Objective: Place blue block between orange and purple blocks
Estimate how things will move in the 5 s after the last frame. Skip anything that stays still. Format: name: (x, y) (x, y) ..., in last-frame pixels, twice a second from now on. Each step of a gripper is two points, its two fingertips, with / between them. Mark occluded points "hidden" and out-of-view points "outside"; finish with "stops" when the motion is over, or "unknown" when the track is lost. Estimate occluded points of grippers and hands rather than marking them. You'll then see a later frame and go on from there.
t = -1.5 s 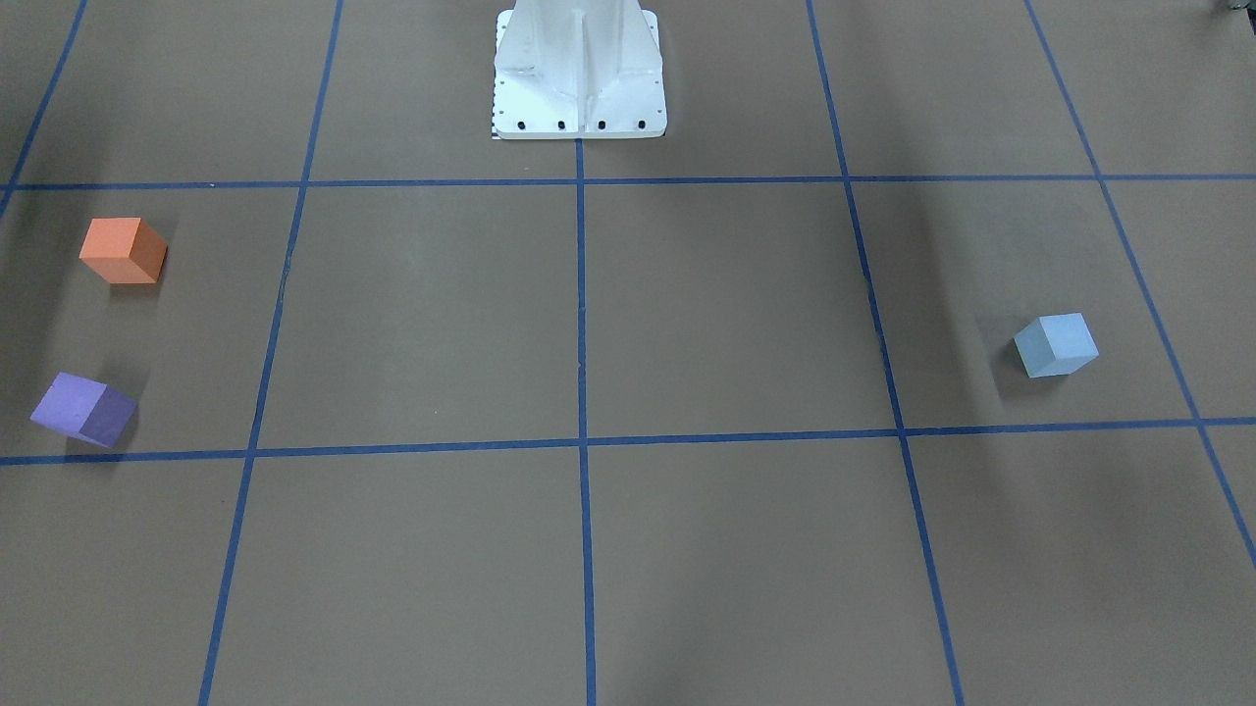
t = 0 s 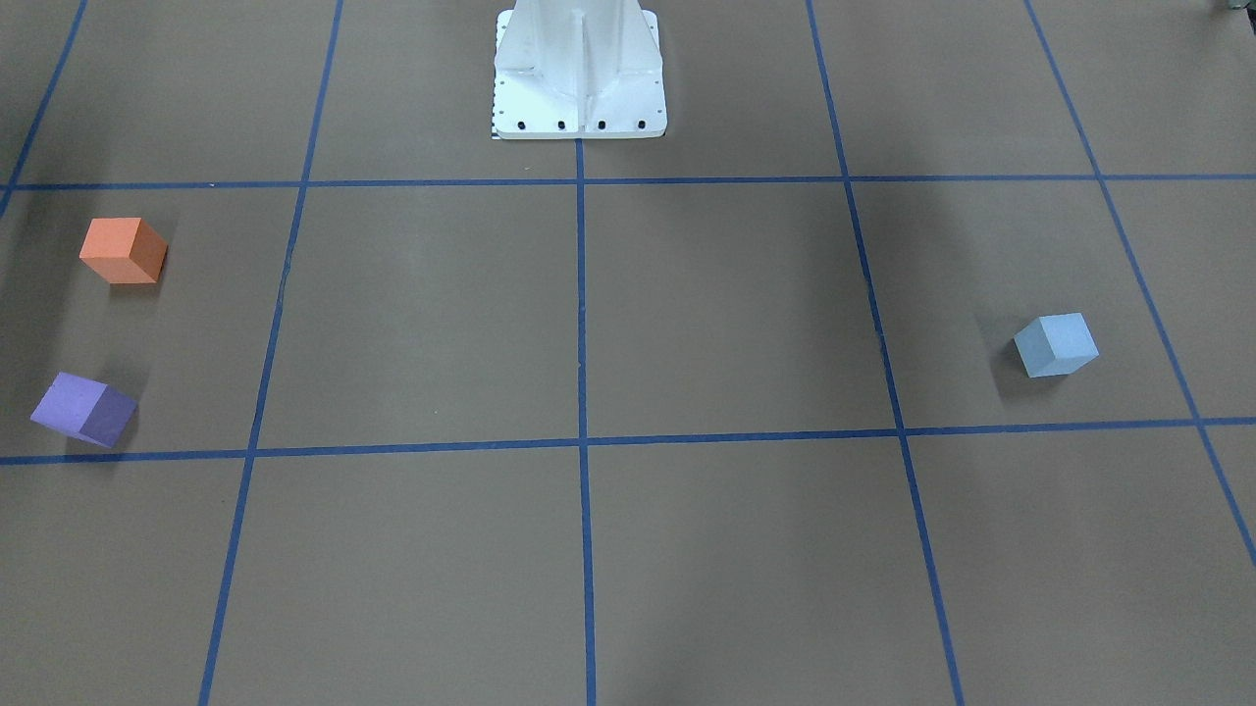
light blue block: (1056, 345) (1056, 345) (1056, 345) (1056, 345) (1056, 345) (984, 337) (891, 326) (799, 315) (718, 319) (642, 330) (577, 339)
robot's left gripper: outside (1196, 284)/(1129, 289) (1114, 304)/(1047, 314) (1101, 332)/(1036, 339) (1098, 337)/(1034, 344) (1073, 340)/(1027, 343) (1010, 319)/(973, 319) (870, 300)/(828, 301) (661, 307)/(619, 308) (605, 316)/(565, 316) (597, 329)/(557, 328)
robot's right gripper: outside outside outside outside outside outside outside outside outside outside (52, 234)/outside

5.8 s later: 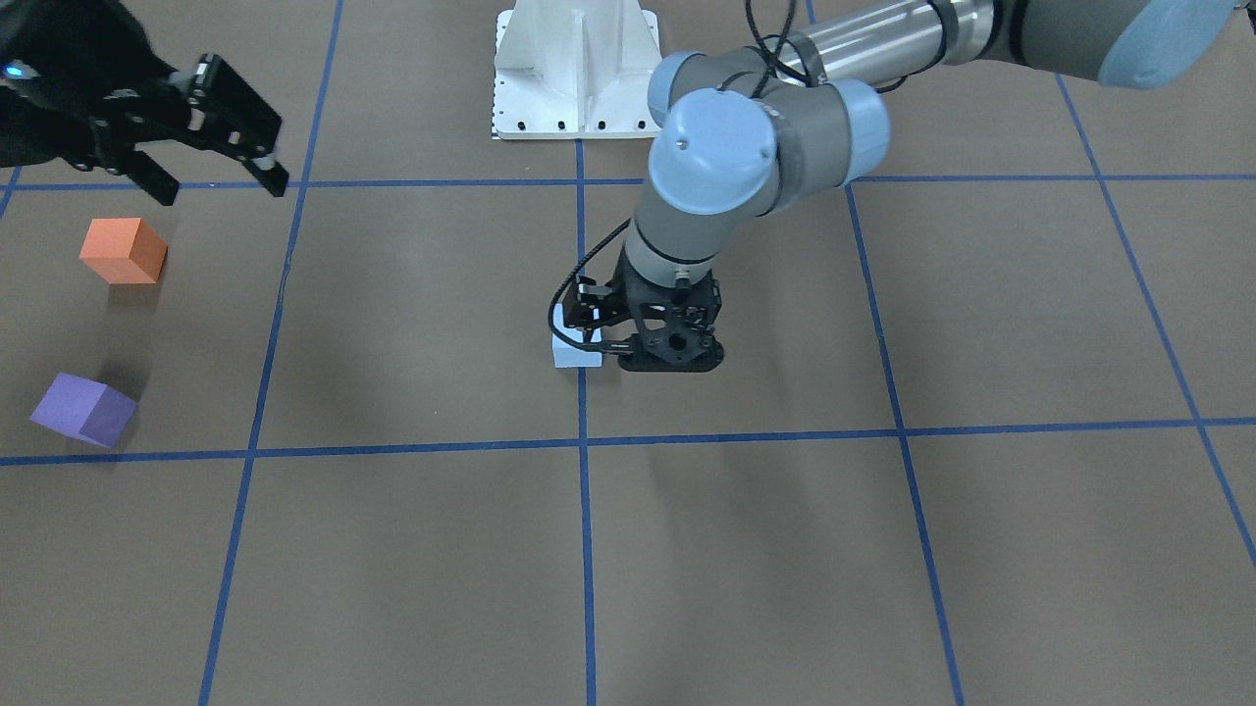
light blue block: (577, 341) (577, 341) (577, 341) (577, 341) (577, 341) (577, 341) (561, 332) (520, 308) (358, 300) (141, 300) (86, 304)
robot's left gripper: (665, 336)/(588, 333) (834, 332)/(756, 327) (1033, 326)/(948, 316) (1131, 329)/(1041, 317) (1138, 331)/(1049, 319) (1138, 333)/(1049, 322) (1136, 333)/(1048, 322) (1138, 330)/(1050, 318) (1198, 313)/(1107, 301) outside/(1172, 293) outside/(1178, 295)
robot's right gripper: (281, 190)/(179, 198) (482, 218)/(385, 220) (585, 288)/(503, 289) (603, 320)/(530, 323) (604, 326)/(534, 331) (606, 337)/(538, 343) (601, 338)/(550, 340) (574, 308)/(529, 308) (384, 284)/(333, 285) (155, 288)/(100, 291) (85, 324)/(33, 327)

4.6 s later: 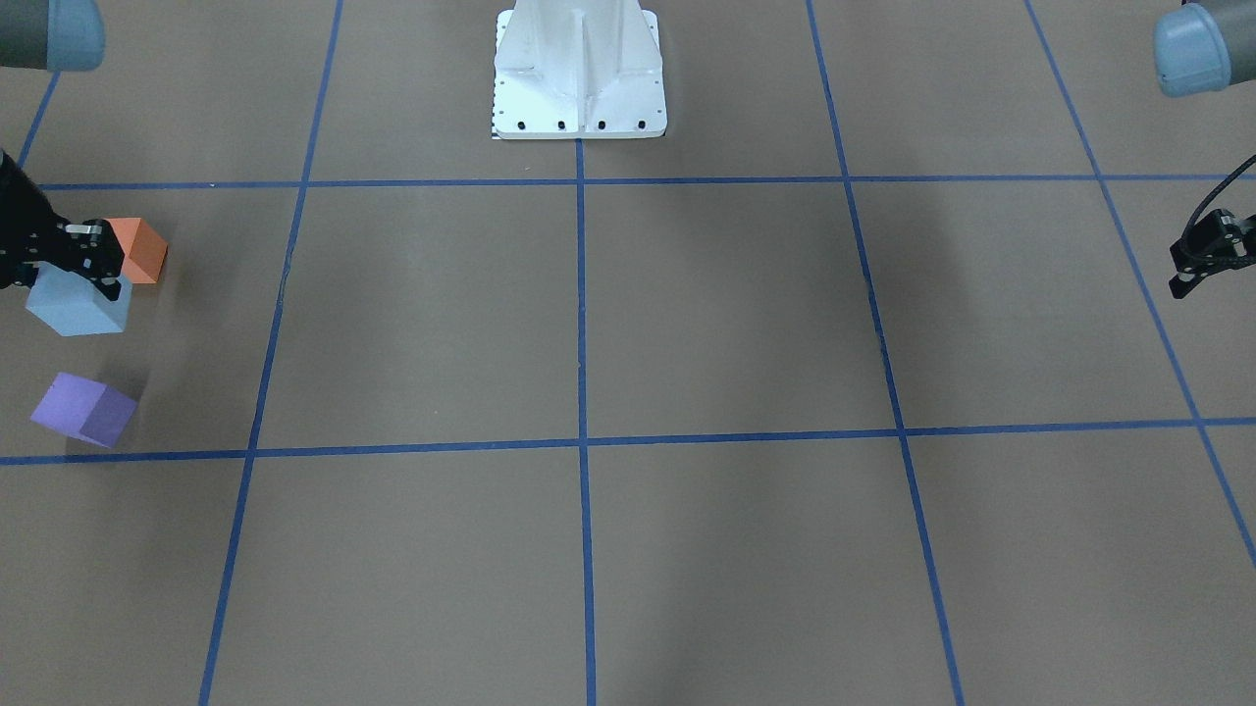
light blue block: (78, 300) (89, 305) (99, 310) (109, 315) stops
robot's left gripper: outside/(1177, 293) outside/(1178, 296) outside/(1178, 299) outside/(1178, 300) outside/(1178, 299) outside/(1178, 299) outside/(1180, 299) outside/(1212, 291) outside outside outside
robot's right gripper: (115, 296)/(61, 299) (82, 327)/(32, 329) (122, 317)/(76, 318) (138, 315)/(92, 316) (139, 321)/(94, 322) (142, 316)/(67, 317) (51, 276)/outside outside outside outside outside

